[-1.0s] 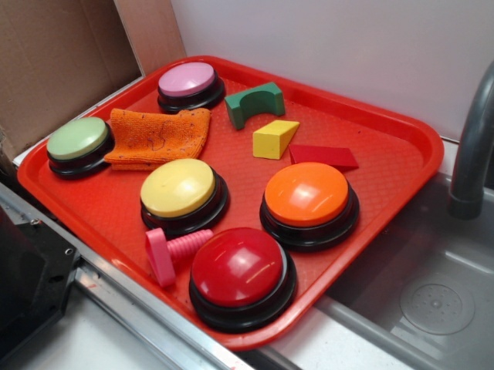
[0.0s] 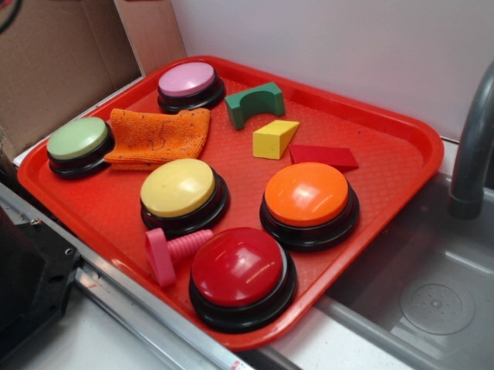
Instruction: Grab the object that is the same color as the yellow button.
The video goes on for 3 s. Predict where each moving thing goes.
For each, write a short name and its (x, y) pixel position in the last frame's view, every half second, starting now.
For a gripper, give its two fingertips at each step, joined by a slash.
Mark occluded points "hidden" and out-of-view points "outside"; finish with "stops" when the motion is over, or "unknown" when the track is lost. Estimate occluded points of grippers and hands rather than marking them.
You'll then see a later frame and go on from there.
yellow wedge block: (274, 139) (274, 139) (274, 139) (270, 139) (264, 140) (248, 93) (225, 15)
robot's right gripper: outside (190, 45)/(253, 40) (241, 102)/(300, 95) (249, 139)/(305, 131) (251, 144)/(293, 139) (250, 105)/(290, 111) (222, 15)/(262, 15)

